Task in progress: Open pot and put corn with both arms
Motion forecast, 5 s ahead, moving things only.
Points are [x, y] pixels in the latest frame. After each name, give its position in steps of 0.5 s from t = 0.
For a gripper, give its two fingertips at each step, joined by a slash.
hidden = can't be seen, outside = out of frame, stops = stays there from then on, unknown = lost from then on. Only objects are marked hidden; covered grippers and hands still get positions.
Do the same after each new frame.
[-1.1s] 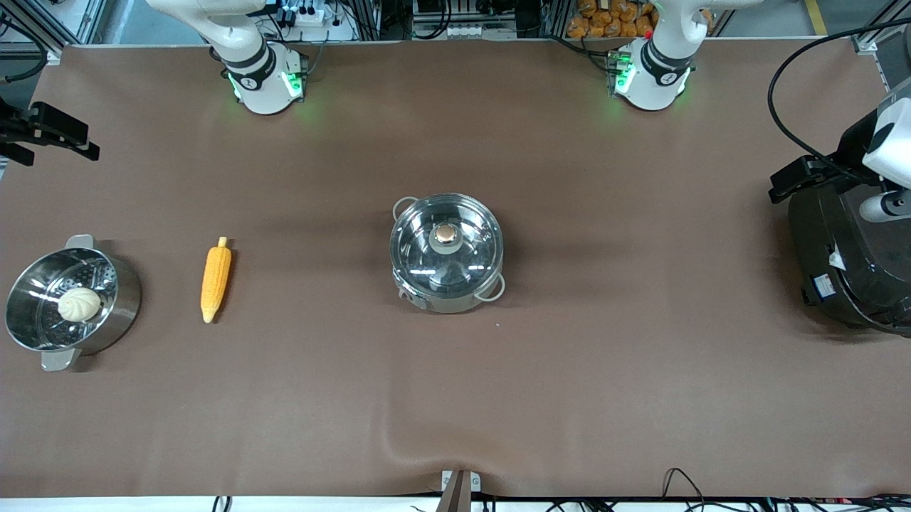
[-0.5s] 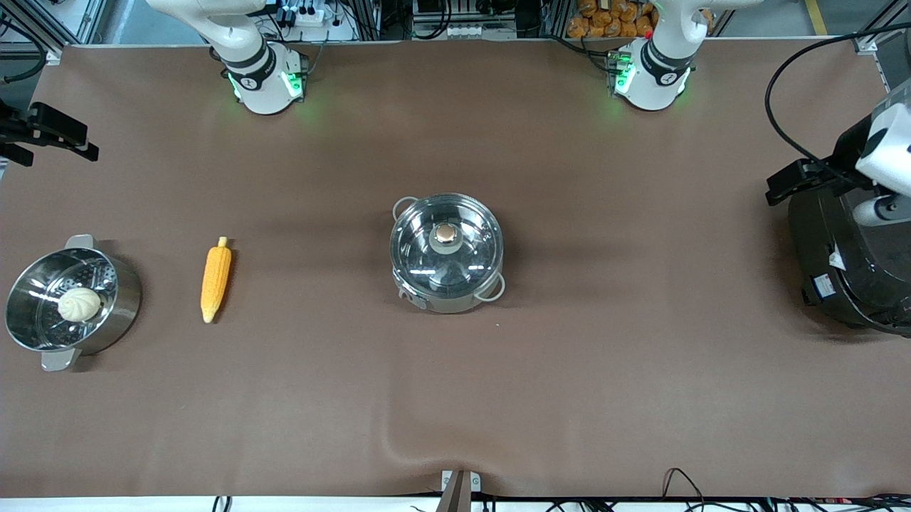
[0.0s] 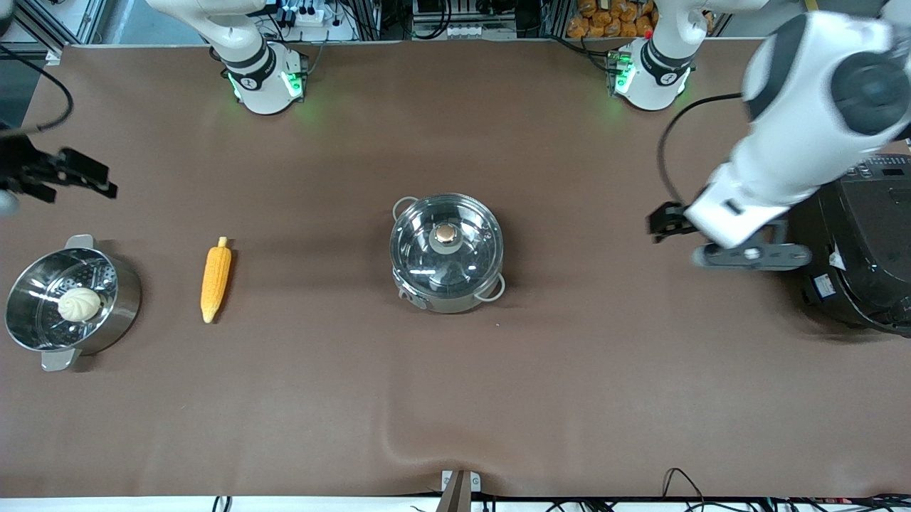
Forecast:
yellow corn cob: [215, 280] [215, 280] [215, 280] [215, 280] [216, 279] [219, 277] [222, 275] [242, 269] [297, 256] [352, 243] [403, 239]
glass pot lid: [447, 243] [447, 243] [447, 243] [447, 243] [447, 243] [447, 243] [447, 243] [473, 248] [550, 261] [628, 275] [676, 282]
robot's left gripper: [657, 239]/[713, 239] [529, 246]/[578, 238] [452, 244]/[495, 229] [424, 242]/[465, 227] [424, 243]/[464, 229] [426, 243]/[462, 230] [432, 242]/[458, 233] [435, 241]/[456, 234] [477, 234]/[501, 225] [621, 257]/[647, 247] [679, 284]/[703, 279]
robot's right gripper: [57, 197]/[114, 194] [125, 249]/[171, 247] [177, 271]/[218, 267] [179, 277]/[218, 271] [196, 276]/[229, 273] [210, 278]/[227, 277] [210, 274]/[225, 273] [227, 266]/[243, 264] [266, 259]/[283, 258] [320, 242]/[337, 241] [403, 232]/[420, 233]

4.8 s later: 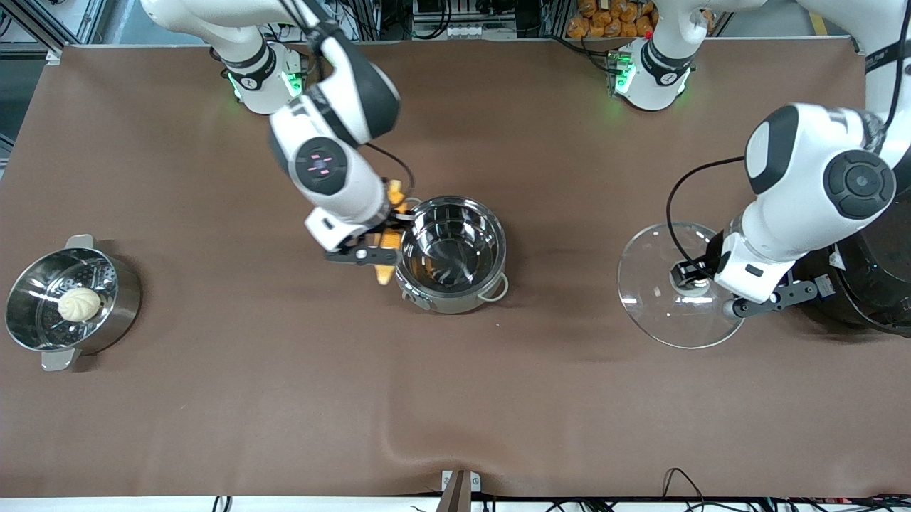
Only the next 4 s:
yellow corn cob: [390, 235] [432, 248] [450, 252] stops
glass pot lid: [682, 284] [663, 278] stops
robot's left gripper: [678, 282]/[702, 275] [660, 276]/[680, 271] [654, 280]/[673, 275] [652, 284]/[681, 277] [710, 274]/[752, 262] [789, 224]/[842, 210] [792, 215]/[847, 201] [794, 207]/[848, 194] [789, 203]/[846, 194]
robot's right gripper: [382, 229]/[399, 229] [424, 239]/[440, 240] [437, 245]/[463, 245] [360, 253]/[404, 254] [226, 232]/[272, 238] [78, 168]/[129, 174] [66, 162]/[118, 170] [34, 177]/[85, 188] [38, 197]/[95, 201]

